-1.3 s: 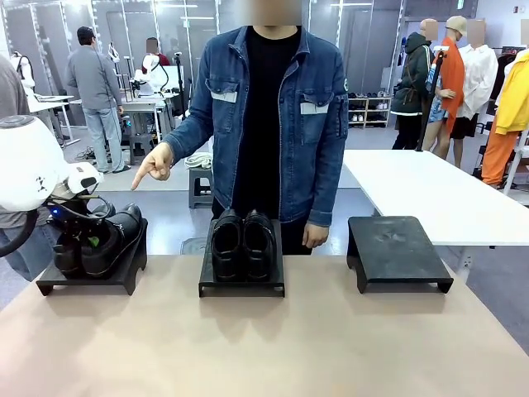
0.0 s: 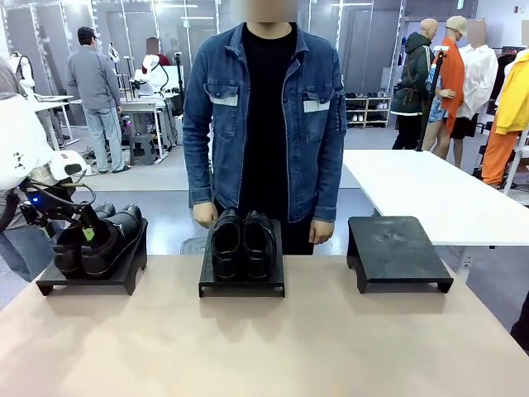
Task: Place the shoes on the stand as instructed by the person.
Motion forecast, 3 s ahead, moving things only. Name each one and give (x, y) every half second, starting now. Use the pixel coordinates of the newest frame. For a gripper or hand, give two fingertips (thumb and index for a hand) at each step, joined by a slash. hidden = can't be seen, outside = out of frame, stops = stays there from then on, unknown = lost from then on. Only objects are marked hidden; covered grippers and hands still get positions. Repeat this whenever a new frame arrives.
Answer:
human hand on the left: (215, 220)/(207, 227) (206, 228)/(200, 231) (208, 237)/(203, 241) (207, 240)/(202, 244) stops
robot's left gripper: (89, 237)/(54, 235) (89, 239)/(55, 236) (87, 238)/(53, 235) (18, 222)/outside outside outside outside

